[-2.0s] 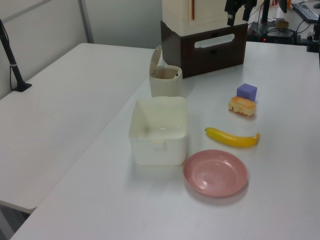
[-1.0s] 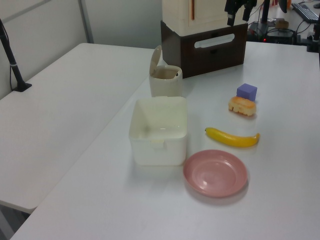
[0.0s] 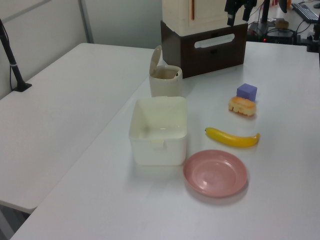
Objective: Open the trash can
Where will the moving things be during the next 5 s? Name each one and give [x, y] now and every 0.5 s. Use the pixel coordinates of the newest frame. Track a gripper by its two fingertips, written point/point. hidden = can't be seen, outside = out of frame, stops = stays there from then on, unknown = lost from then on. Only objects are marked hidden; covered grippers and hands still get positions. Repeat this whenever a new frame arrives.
gripper: [245, 21]/[230, 26] [245, 21]/[230, 26] [245, 21]/[231, 26] [239, 22]/[227, 28] [215, 31]/[200, 37] [204, 41]/[195, 46] [184, 48]/[183, 48] [165, 41]/[164, 41] [162, 48]/[162, 48] [162, 65]/[162, 65] [162, 69]/[162, 70]

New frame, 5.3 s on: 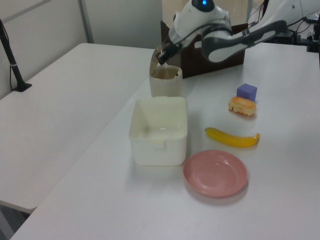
gripper: [161, 63]/[161, 63] [169, 36]/[169, 36] [210, 23]/[210, 23] [239, 14]/[238, 15] [243, 14]/[235, 22] [240, 20]/[237, 29] [236, 21]/[228, 29] [236, 23]/[225, 29] [238, 23]/[224, 28] [236, 23]/[226, 29] [236, 23]/[226, 30]

